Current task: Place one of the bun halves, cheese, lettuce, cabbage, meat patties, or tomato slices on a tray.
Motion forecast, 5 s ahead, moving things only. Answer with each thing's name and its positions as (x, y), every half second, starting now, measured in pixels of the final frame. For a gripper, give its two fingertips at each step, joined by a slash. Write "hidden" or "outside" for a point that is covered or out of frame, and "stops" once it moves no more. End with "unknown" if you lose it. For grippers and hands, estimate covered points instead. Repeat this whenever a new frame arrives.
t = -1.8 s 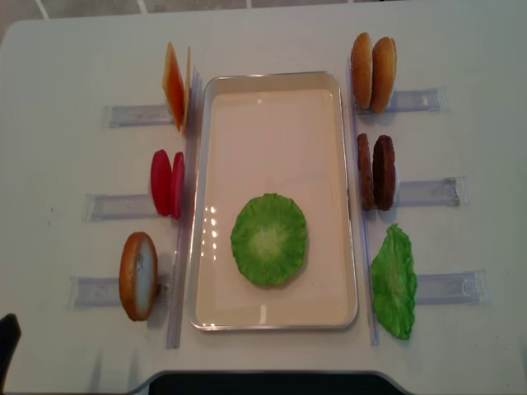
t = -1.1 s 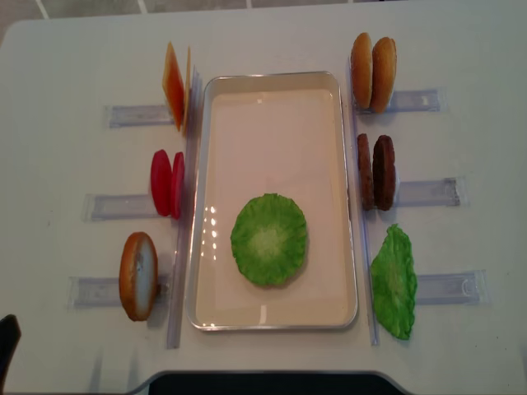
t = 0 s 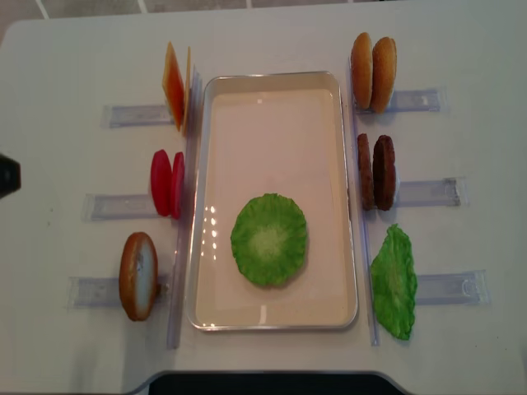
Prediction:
red tomato slice: (177, 185) (177, 185) (177, 185) (177, 185) (177, 185) (177, 185) (177, 185) (177, 185) (177, 185) (175, 174) (197, 162)
black robot gripper: outside (61, 117)/(18, 118) (88, 124)/(51, 127) (136, 141)/(99, 142) (167, 156)/(130, 155) (183, 170)/(148, 166) (192, 180)/(161, 176) (185, 185)/(167, 183) (178, 190)/(171, 188) (175, 178)/(168, 177) (194, 166)/(186, 165)

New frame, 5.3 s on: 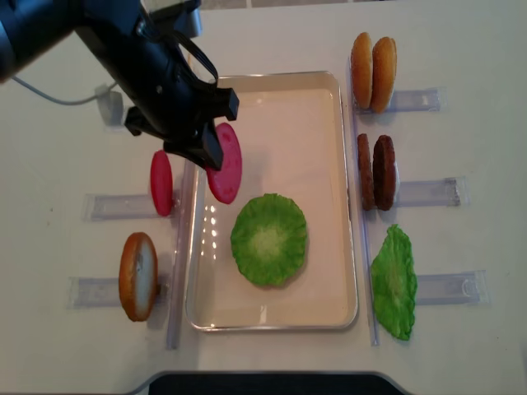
red tomato slice: (224, 163) (264, 196) (272, 209) (278, 221) (278, 227) (275, 232) (270, 235) stops
black robot gripper: (219, 170)/(211, 168) (256, 204)/(248, 205) (264, 215)/(256, 217) (271, 225)/(262, 227) (273, 229)/(264, 232) (273, 232)/(255, 238) (269, 232)/(237, 242) (239, 219)/(201, 222) (194, 192)/(152, 188) (123, 150)/(80, 148) (83, 146)/(38, 147)

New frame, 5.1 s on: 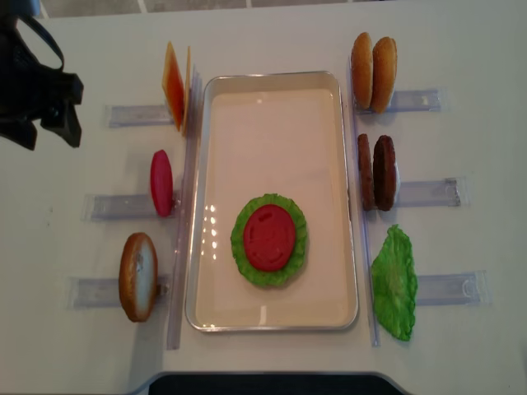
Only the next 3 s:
black robot gripper: (77, 146)/(33, 149) outside outside (30, 314)/(24, 314) (36, 317)/(30, 317) stops

